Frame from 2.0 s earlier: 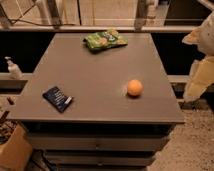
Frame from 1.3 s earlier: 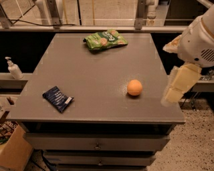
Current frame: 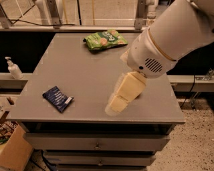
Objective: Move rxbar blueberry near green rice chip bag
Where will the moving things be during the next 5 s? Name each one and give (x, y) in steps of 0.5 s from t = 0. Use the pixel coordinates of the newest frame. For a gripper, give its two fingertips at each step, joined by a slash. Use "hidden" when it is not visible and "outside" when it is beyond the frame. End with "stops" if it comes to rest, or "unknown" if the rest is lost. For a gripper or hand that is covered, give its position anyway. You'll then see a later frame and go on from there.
robot gripper with yellow fingers: (110, 113)/(121, 58) (96, 114)/(110, 61) (82, 115)/(100, 64) (70, 115)/(90, 67) (62, 115)/(81, 69) (58, 116)/(76, 74) (58, 115)/(73, 79) (58, 114)/(71, 85) (58, 112)/(67, 91) (57, 111)/(63, 97) (57, 110)/(61, 99)

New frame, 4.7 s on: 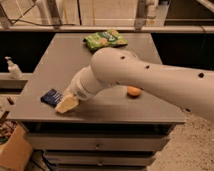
dark blue rxbar blueberry: (57, 100) (57, 100) (57, 100) (57, 100) (57, 100) (57, 100) (58, 100) (63, 88) (69, 77) (73, 74) (86, 66)
robot gripper with yellow fingers: (57, 110)/(61, 99) (57, 110)/(61, 99) (57, 109)/(61, 99) (57, 109)/(61, 99) (57, 108)/(61, 98) (57, 108)/(61, 98) (57, 108)/(62, 98) (62, 94)/(66, 86) (67, 81)/(70, 74) (71, 78)/(74, 71) (84, 69)/(88, 63)

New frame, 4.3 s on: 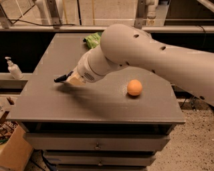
dark blue rxbar blueberry: (68, 77) (81, 69) (92, 62) (101, 57) (107, 53) (108, 51) (109, 50) (110, 49) (112, 52) (114, 54) (114, 54)
robot gripper with yellow fingers: (67, 81)/(70, 74) (80, 72)/(83, 66) (91, 66)/(94, 59) (100, 60)/(103, 54) (107, 56)/(109, 50) (108, 53)/(110, 48) (109, 51)/(111, 46) (110, 50)/(112, 45) (111, 55)/(115, 39) (111, 61)/(118, 31) (114, 62)/(124, 27)

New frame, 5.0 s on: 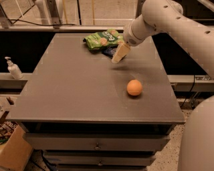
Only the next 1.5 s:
robot gripper with yellow fingers: (114, 62)/(124, 27) (123, 61)/(135, 25) (134, 58)/(151, 22) (142, 56)/(164, 19)

